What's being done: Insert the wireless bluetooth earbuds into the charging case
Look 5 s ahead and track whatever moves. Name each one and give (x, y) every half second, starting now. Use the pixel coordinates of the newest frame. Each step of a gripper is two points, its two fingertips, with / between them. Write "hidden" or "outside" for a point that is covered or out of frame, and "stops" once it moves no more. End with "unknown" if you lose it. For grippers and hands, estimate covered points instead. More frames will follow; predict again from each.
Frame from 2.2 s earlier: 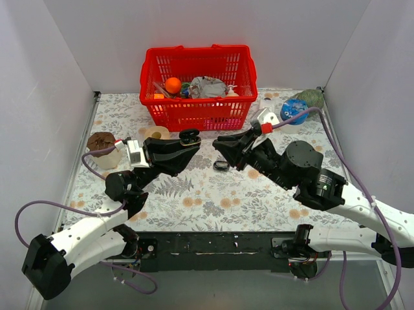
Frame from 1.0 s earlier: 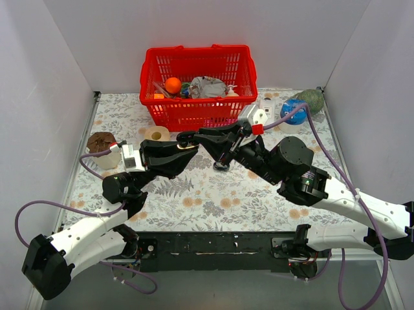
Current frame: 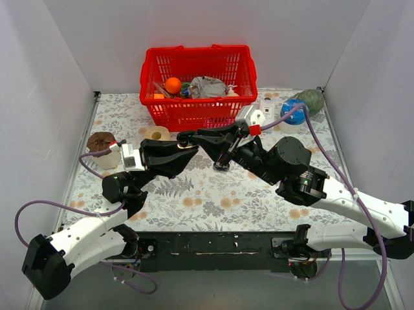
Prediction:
robot's right gripper: (193, 135)/(197, 130) (195, 135)/(198, 131) (192, 140)/(206, 125) (210, 135)/(230, 115) (199, 132)/(222, 116) (198, 133)/(221, 117) (197, 135)/(219, 118) (199, 135)/(220, 119) (198, 139)/(219, 122) (211, 130)/(233, 115) (200, 137)/(222, 121)

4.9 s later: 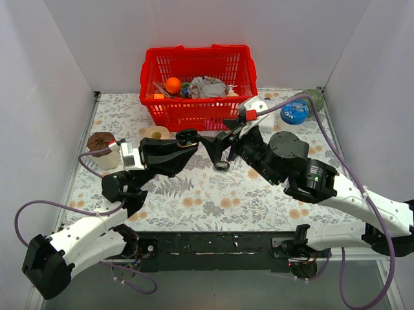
robot's right gripper: (200, 136)/(222, 121) (205, 135)/(227, 121) (193, 135)/(213, 119) (184, 145)/(204, 132) (182, 147)/(202, 133) (180, 147)/(199, 134) (176, 145)/(196, 132) (177, 146)/(197, 133) stops

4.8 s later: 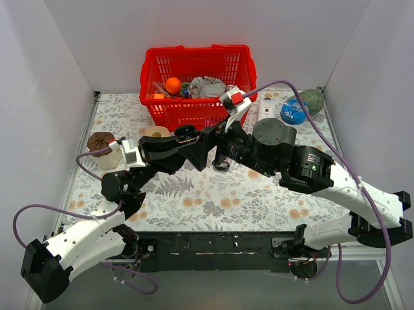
black charging case: (186, 134) (187, 131) (189, 133) (188, 146) (189, 154) (190, 156) (190, 156) (189, 156) (188, 154) (188, 155) (190, 159)
black earbud: (195, 134) (195, 132) hidden (196, 148) (197, 157) (197, 159) (197, 159) (197, 159) (194, 157) (194, 158) (196, 163)
robot's left gripper: (191, 135)/(194, 142) (194, 133)/(197, 139) (195, 134)/(198, 141) (190, 149)/(192, 157) (197, 157)/(197, 165) stops
robot's right gripper: (179, 148)/(198, 134) (175, 151)/(194, 136) (178, 147)/(196, 132) (215, 140)/(237, 124) (198, 152)/(218, 133) (208, 159)/(226, 139) (201, 163)/(219, 142) (201, 162)/(218, 141) (198, 160)/(216, 139) (190, 155)/(209, 135) (199, 142)/(215, 126)

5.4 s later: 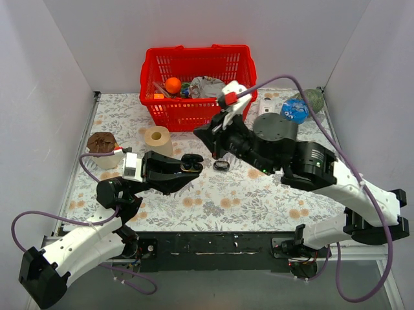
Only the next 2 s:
black charging case: (191, 163) (193, 164) (197, 153) (203, 174) (206, 179)
robot's left gripper: (197, 164)/(198, 173) (198, 164)/(198, 172) (201, 150)/(204, 154) (203, 179)/(207, 178) (197, 181)/(212, 176)
robot's right gripper: (194, 130)/(194, 130) (188, 150)/(188, 150) (228, 151)/(228, 151) (233, 170)/(233, 170) (234, 172)/(234, 172)

